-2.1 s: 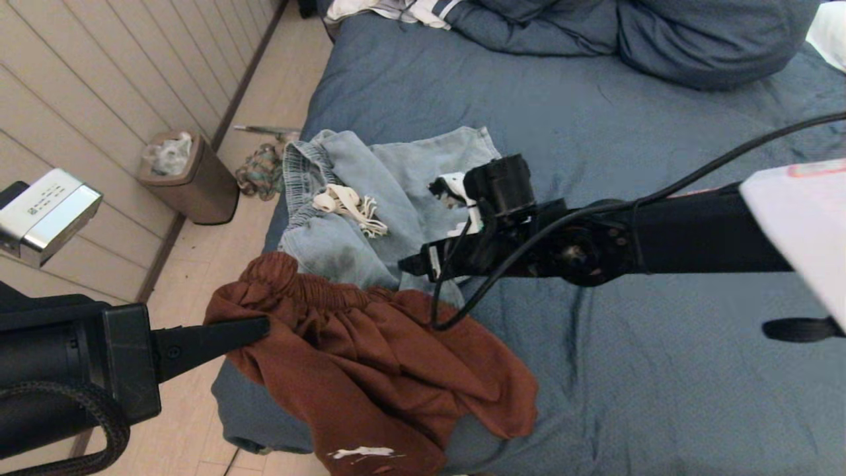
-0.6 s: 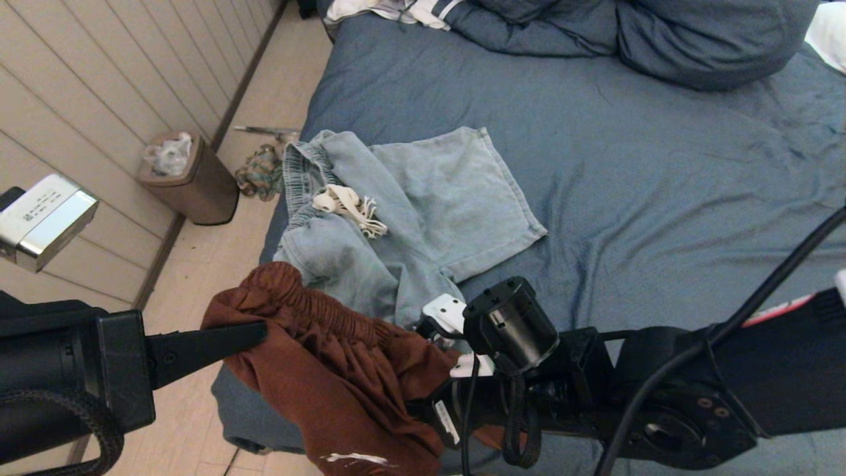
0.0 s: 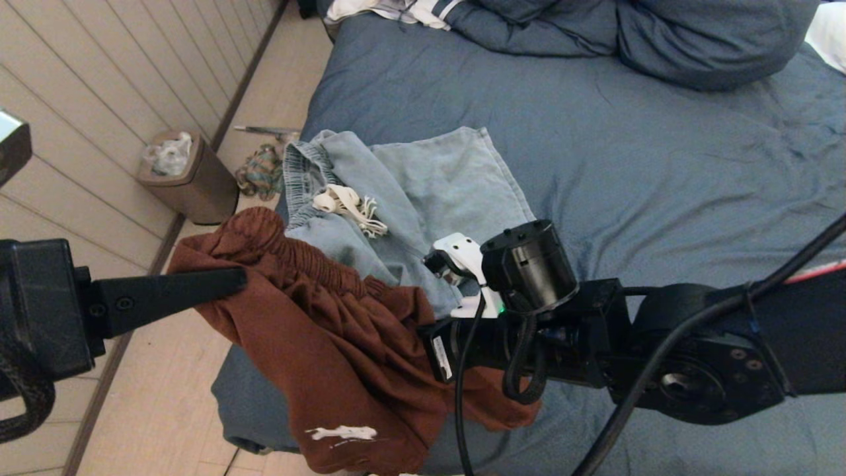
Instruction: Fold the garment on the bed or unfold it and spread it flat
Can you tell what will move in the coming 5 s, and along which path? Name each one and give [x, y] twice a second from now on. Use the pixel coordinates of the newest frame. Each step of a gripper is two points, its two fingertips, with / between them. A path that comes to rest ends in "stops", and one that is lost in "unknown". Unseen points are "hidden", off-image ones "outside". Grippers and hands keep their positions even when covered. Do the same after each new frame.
brown shorts: [346, 349] [350, 299] [404, 259] [457, 205] [507, 185] [558, 169] [608, 152] [607, 196] [606, 240] [583, 273] [577, 305]
robot's left gripper: [240, 278]/[242, 278] [240, 189]/[242, 187] [297, 127]/[299, 126] [339, 20]/[341, 17] outside outside outside [634, 23]/[639, 20] [526, 127]/[528, 126] [519, 197]/[520, 197] [529, 268]/[531, 269]
robot's right gripper: [421, 333]/[422, 332] [458, 259]/[460, 258] [515, 184]/[517, 184] [596, 141]/[598, 141] [697, 66]/[699, 67] [766, 29]/[767, 30] [827, 68]/[829, 68] outside [760, 172]/[763, 172] [695, 221]/[697, 221] [669, 278]/[671, 278]

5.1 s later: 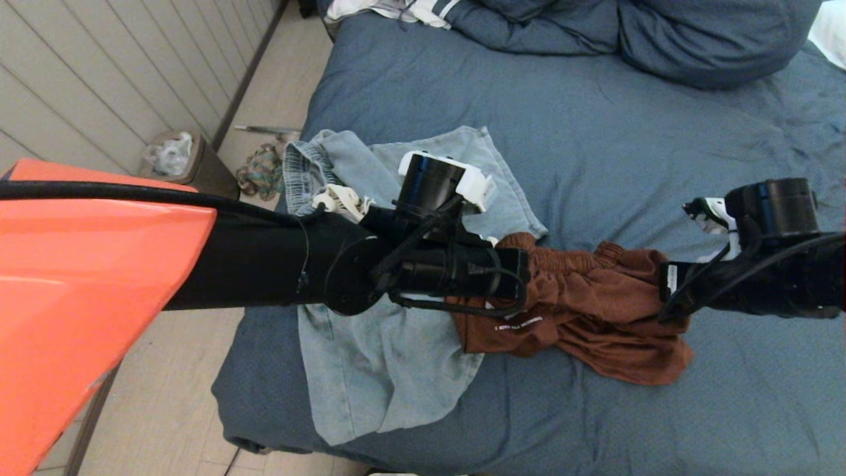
brown shorts: [576, 309] [580, 317] [582, 321] [582, 321] [582, 322] [582, 323] [582, 324] [585, 311] [593, 275] [604, 230] [615, 185]
robot's left gripper: [535, 277]/[537, 278] [554, 312]/[556, 313] [563, 335]/[565, 336] [566, 344]/[568, 345] [568, 342]/[570, 342] [570, 336]/[572, 336] [568, 333]/[570, 333] [563, 302]/[566, 303] [528, 223]/[531, 223] [491, 112]/[494, 111] [404, 23]/[407, 20]
robot's right gripper: [668, 284]/[670, 285] [658, 322]/[693, 321] [653, 280]/[707, 277] [595, 259]/[643, 252] [577, 276]/[613, 267] [605, 296]/[632, 291] [619, 306]/[620, 306] [633, 291]/[634, 290] [690, 234]/[692, 234] [797, 187]/[798, 187] outside

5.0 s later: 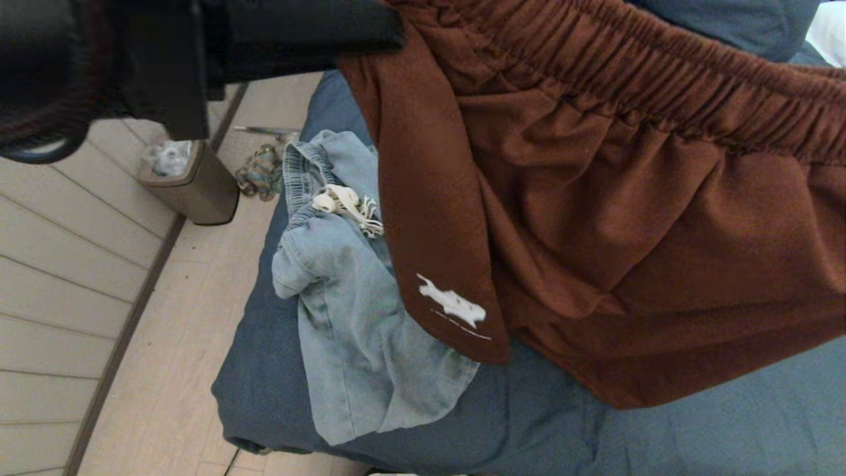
brown shorts: [615, 185] [586, 162] [608, 213] [631, 264] [625, 301] [666, 392] [634, 424] [541, 450] [552, 455] [610, 451] [627, 438]
robot's left gripper: [404, 23]/[407, 20] outside outside [661, 136]/[665, 135] [637, 234]/[640, 234] [632, 379]/[638, 381] outside outside outside outside [757, 423]/[764, 424]
robot's right gripper: outside outside outside [764, 227]/[767, 228] [778, 251]/[780, 251] outside outside outside outside outside [781, 346]/[783, 346]

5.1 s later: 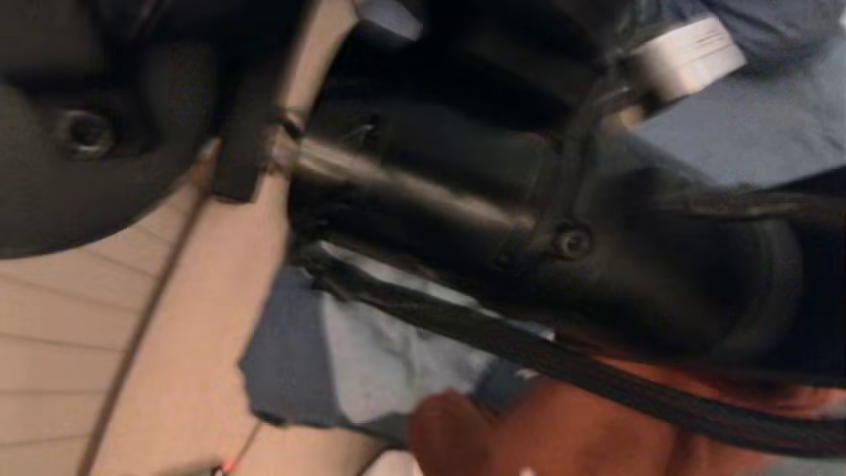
brown shorts: [628, 436] [622, 434] [616, 367] [582, 329] [557, 323] [543, 324] [539, 328] [535, 330] [529, 338] stops
robot's left gripper: [758, 370]/[765, 371] [766, 363]/[774, 364] [585, 235]/[588, 234] [499, 179]/[501, 178] [444, 161]/[446, 160] [435, 175]/[437, 175] [428, 185]/[429, 185] [424, 188]/[426, 188] [407, 180]/[435, 170] [384, 167]/[424, 153] [383, 152]/[409, 142]
robot's right gripper: [776, 345]/[778, 344] [775, 345]/[778, 345] [769, 312]/[772, 312] [708, 239]/[710, 240] [666, 209]/[668, 209] [643, 211]/[644, 211] [632, 212]/[634, 212] [627, 215]/[638, 216] [617, 209]/[652, 213] [625, 199]/[671, 205] [640, 197]/[667, 201]

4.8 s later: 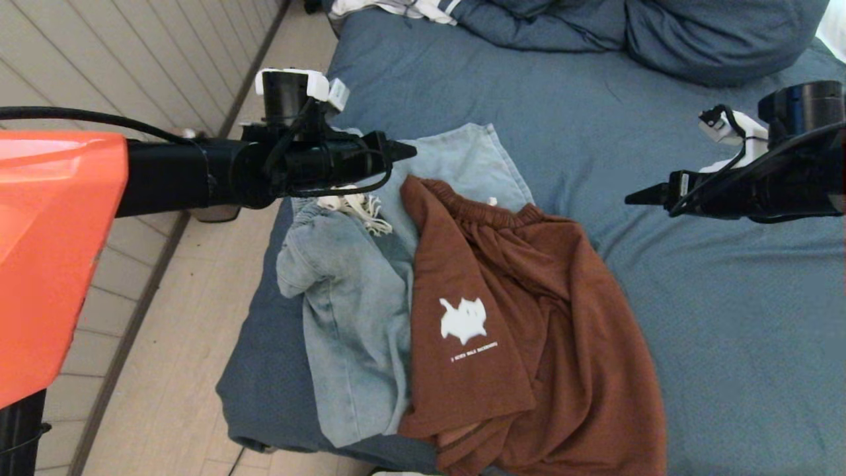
robot's left gripper: [383, 161]/[419, 148] [367, 149]/[368, 148] [182, 153]/[183, 153] outside outside outside outside outside outside stops
robot's right gripper: [630, 200]/[668, 206] [674, 196]/[676, 196] [780, 218]/[782, 219] outside outside outside outside stops

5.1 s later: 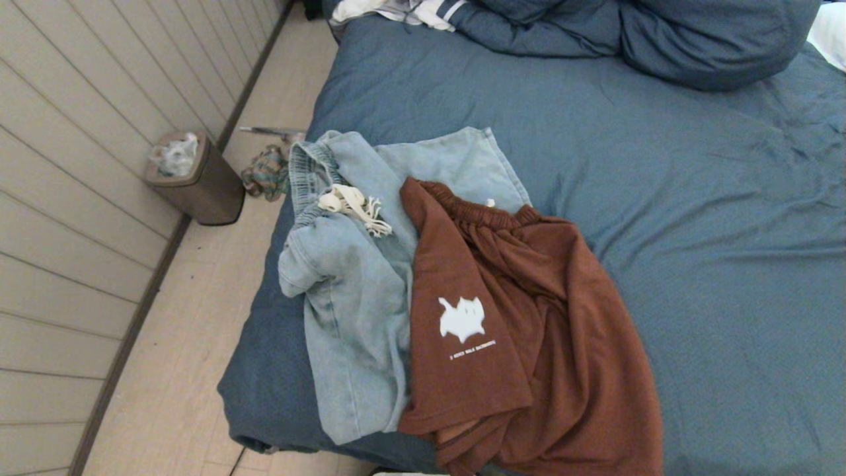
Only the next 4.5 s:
robot's left gripper: outside outside outside [190, 235]/[191, 235] [244, 270]/[245, 270] [257, 282]/[258, 282] [259, 284]/[260, 284] [262, 288]/[263, 288] [272, 297]/[273, 297] [278, 304]/[279, 304]
robot's right gripper: outside outside outside [653, 174]/[655, 175] [462, 201]/[478, 198] [397, 219]/[439, 207] [406, 220]/[448, 206] [425, 206]/[429, 205] [470, 181]/[474, 180] [575, 203]/[580, 203]

